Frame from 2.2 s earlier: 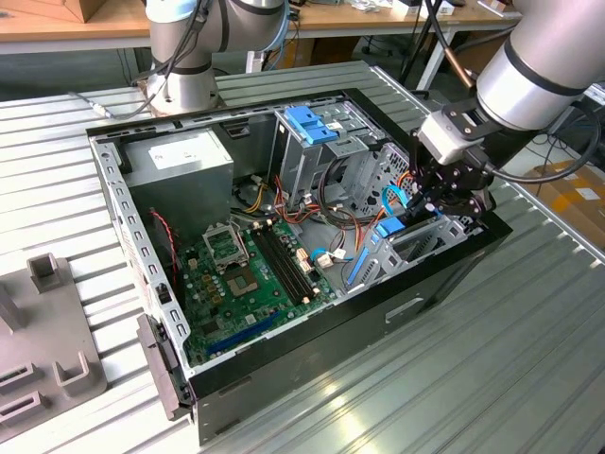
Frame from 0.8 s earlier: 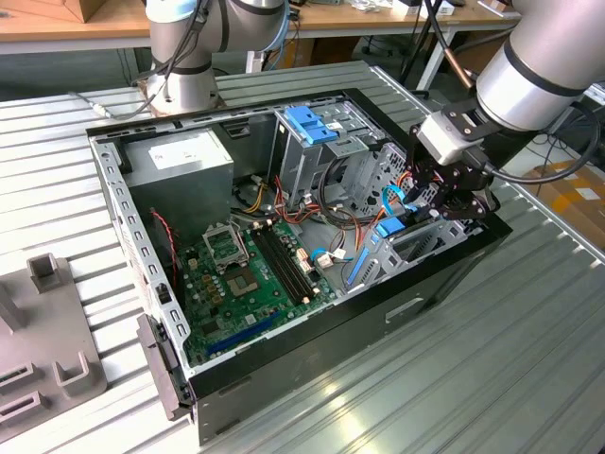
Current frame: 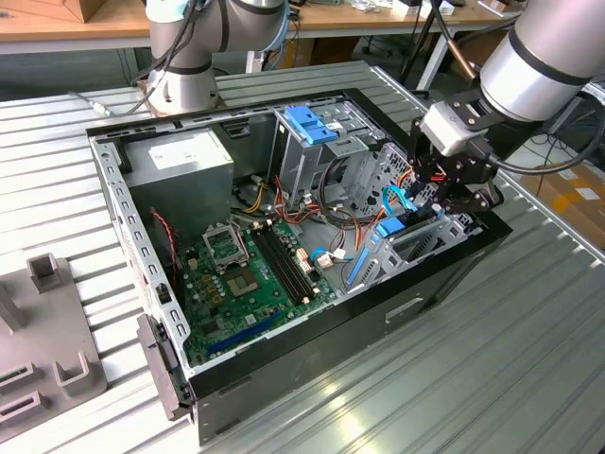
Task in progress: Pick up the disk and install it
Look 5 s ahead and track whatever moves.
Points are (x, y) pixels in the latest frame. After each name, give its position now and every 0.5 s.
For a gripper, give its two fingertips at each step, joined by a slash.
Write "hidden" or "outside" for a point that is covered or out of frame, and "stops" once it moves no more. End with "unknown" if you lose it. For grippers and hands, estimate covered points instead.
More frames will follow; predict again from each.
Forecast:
gripper: (413, 194)/(425, 209) (416, 188)/(427, 204) (415, 185)/(427, 200) (418, 190)/(431, 204) (418, 188)/(430, 202) (418, 187)/(431, 201) (418, 187)/(431, 201) (419, 186)/(432, 201) (424, 184)/(436, 199) stops

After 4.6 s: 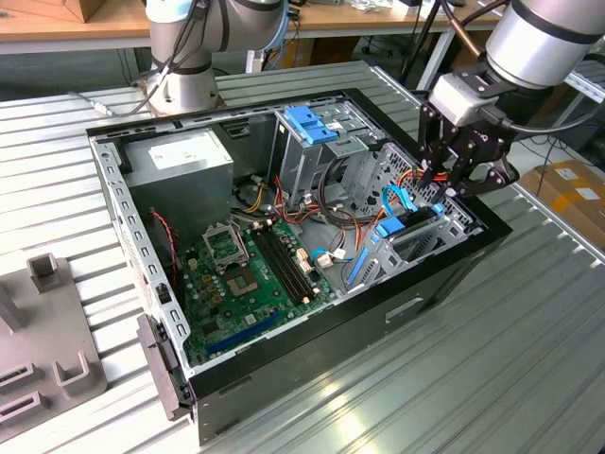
gripper: (426, 184)/(438, 198) (426, 182)/(439, 196) (426, 182)/(439, 196) (425, 182)/(439, 196) (425, 182)/(440, 195) (426, 181)/(440, 195) (426, 181)/(440, 195) (426, 181)/(440, 194) (427, 179)/(442, 192) (430, 177)/(444, 190) (433, 175)/(448, 188)

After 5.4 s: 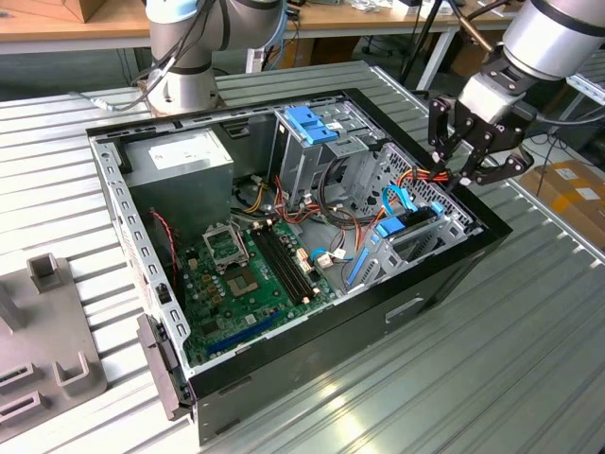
gripper: (436, 174)/(450, 187) (439, 173)/(454, 185) (441, 172)/(455, 184) (441, 172)/(456, 184) (441, 172)/(456, 183) (438, 172)/(455, 182) (437, 173)/(454, 182) (435, 174)/(453, 181) (436, 173)/(453, 180) (439, 172)/(456, 178) (441, 172)/(458, 177)

